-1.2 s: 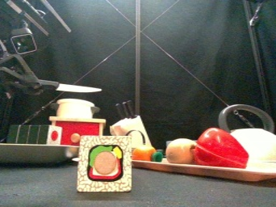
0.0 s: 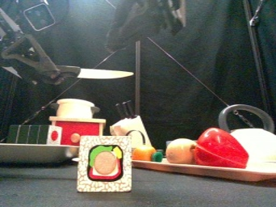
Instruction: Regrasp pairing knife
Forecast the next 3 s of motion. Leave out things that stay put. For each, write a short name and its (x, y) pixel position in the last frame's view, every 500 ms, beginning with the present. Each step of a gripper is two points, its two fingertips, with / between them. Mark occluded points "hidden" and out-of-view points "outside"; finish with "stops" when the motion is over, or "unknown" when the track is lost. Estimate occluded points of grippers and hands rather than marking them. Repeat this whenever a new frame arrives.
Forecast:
paring knife with black handle: (90, 73) (89, 82) (88, 91) (89, 98) (92, 101) (95, 104) (95, 106)
left gripper: (60, 77)/(56, 83) (56, 83)/(53, 89) (53, 90)/(49, 96) (52, 95)/(49, 101) (57, 98)/(53, 104) (61, 102)/(57, 107) (61, 105)/(57, 111)
right gripper: (108, 48)/(112, 51) (129, 63)/(133, 66) (150, 79)/(154, 81) (158, 92)/(163, 94) (150, 102)/(155, 104) (141, 113)/(146, 115) (138, 118)/(143, 119)

